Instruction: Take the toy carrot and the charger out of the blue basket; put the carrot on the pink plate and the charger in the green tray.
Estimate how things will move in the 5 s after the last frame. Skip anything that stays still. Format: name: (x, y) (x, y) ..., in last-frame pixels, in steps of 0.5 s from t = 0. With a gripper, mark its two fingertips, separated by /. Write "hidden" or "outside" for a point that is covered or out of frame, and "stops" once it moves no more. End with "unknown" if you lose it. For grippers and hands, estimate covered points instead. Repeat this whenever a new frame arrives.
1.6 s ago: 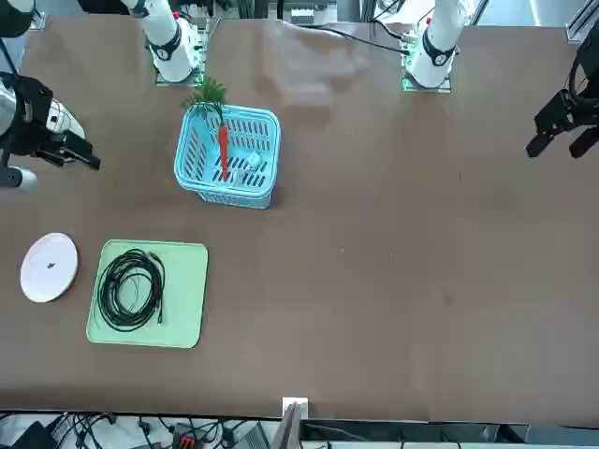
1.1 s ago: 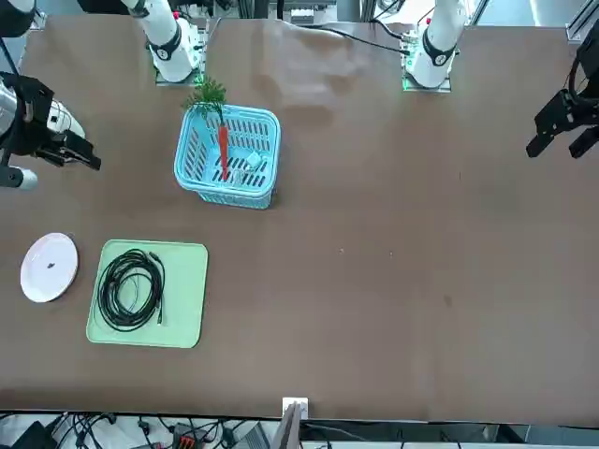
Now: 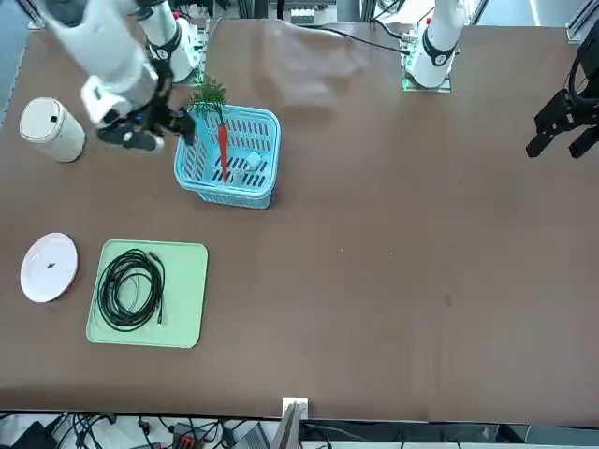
left gripper: (191, 143)/(161, 140) (217, 140)/(191, 139) (237, 140)/(214, 139) (239, 144)/(217, 143) (239, 145)/(218, 144) (238, 146)/(218, 145) (237, 146)/(217, 145) (236, 147)/(216, 146) (235, 147)/(215, 146) (233, 147)/(217, 146) (230, 147)/(220, 146)

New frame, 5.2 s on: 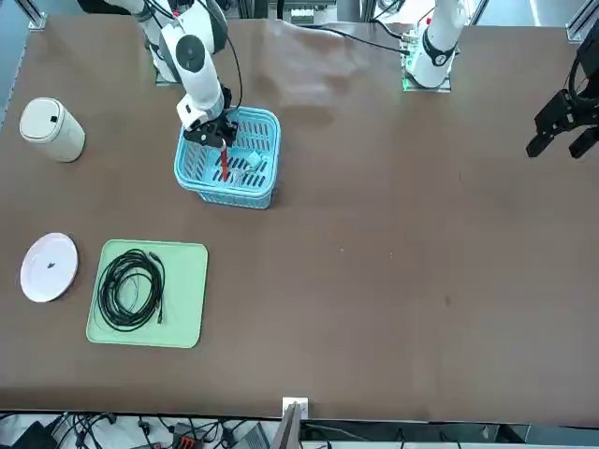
toy carrot: (220, 130) (219, 129) (215, 120) (196, 108) (137, 128) (79, 147) (32, 181) (13, 210) (8, 231) (12, 237) (16, 242)
left gripper: (228, 147)/(221, 146) (228, 145)/(220, 144) (225, 137)/(216, 136) (206, 129)/(196, 129) (152, 148)/(140, 148) (99, 166)/(85, 166) (52, 196)/(38, 197) (32, 221)/(19, 224) (28, 241)/(16, 247) (32, 247)/(20, 253) (36, 251)/(23, 257)

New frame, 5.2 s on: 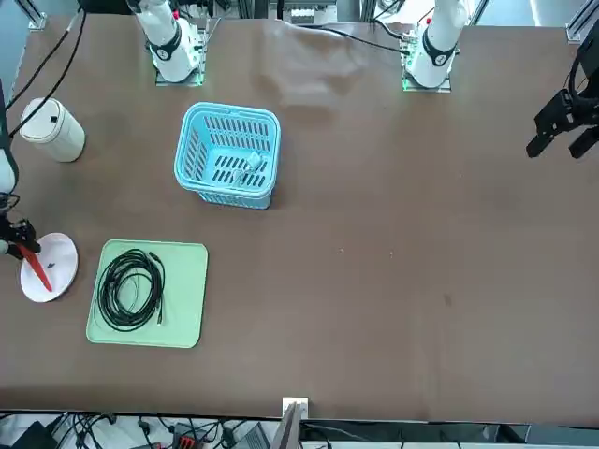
toy carrot: (18, 243) (19, 244) (43, 247) stops
left gripper: (37, 252)/(24, 258) (39, 252)/(25, 259) (42, 249)/(16, 259) (38, 248)/(8, 260) (35, 220)/(3, 231) (73, 175)/(39, 181) (143, 154)/(111, 156) (204, 142)/(177, 140) (231, 148)/(207, 146) (239, 168)/(217, 167) (241, 177)/(221, 175)

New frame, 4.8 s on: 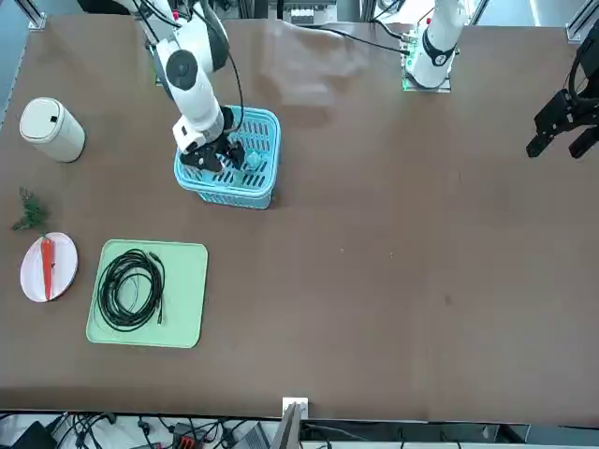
light blue charger with cable: (245, 169) (245, 169) (245, 169) (245, 169) (245, 169) (244, 170) (235, 172) (227, 154) (218, 131) (203, 126) (172, 163)
left gripper: (239, 169)/(218, 168) (243, 184)/(225, 182) (242, 186)/(226, 184) (238, 186)/(226, 184) (234, 186)/(228, 185) (232, 185)/(228, 185) (228, 181)/(223, 180) (225, 157)/(220, 156) (213, 131)/(209, 130) (197, 127)/(192, 127) (166, 165)/(161, 165)

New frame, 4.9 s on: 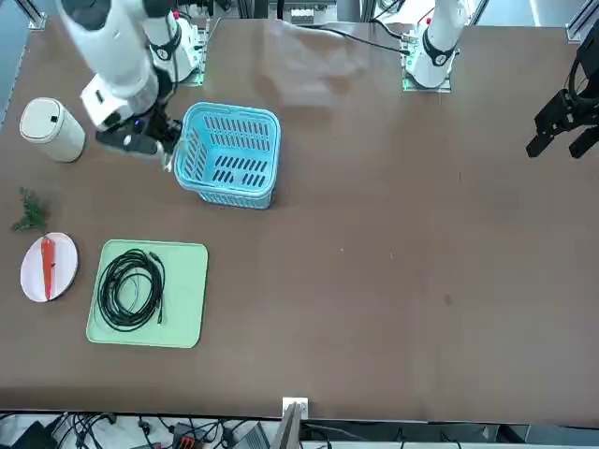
light blue charger with cable: (178, 152) (156, 197) (154, 239) (157, 251) (161, 264) (162, 274) (157, 276) (153, 278) (148, 280) stops
left gripper: (172, 152)/(167, 152) (148, 202)/(143, 203) (152, 242)/(147, 244) (155, 253)/(150, 255) (158, 265)/(153, 267) (159, 274)/(154, 275) (155, 275)/(151, 277) (153, 276)/(143, 279) (152, 277)/(132, 282) (153, 279)/(127, 284) (136, 268)/(104, 272)

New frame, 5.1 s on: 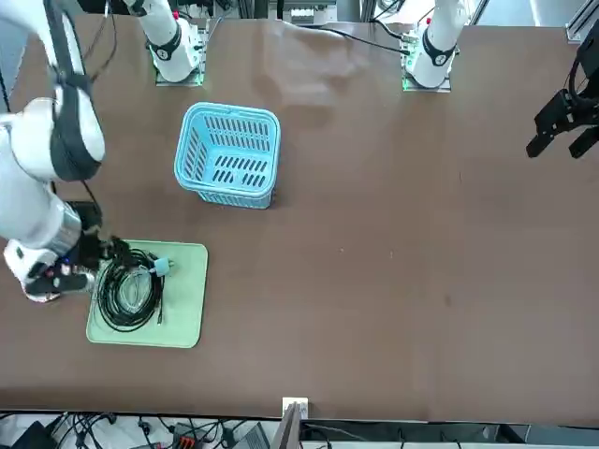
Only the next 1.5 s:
left gripper: (130, 265)/(96, 268) (101, 193)/(63, 195) (97, 167)/(58, 164) (106, 171)/(70, 168)

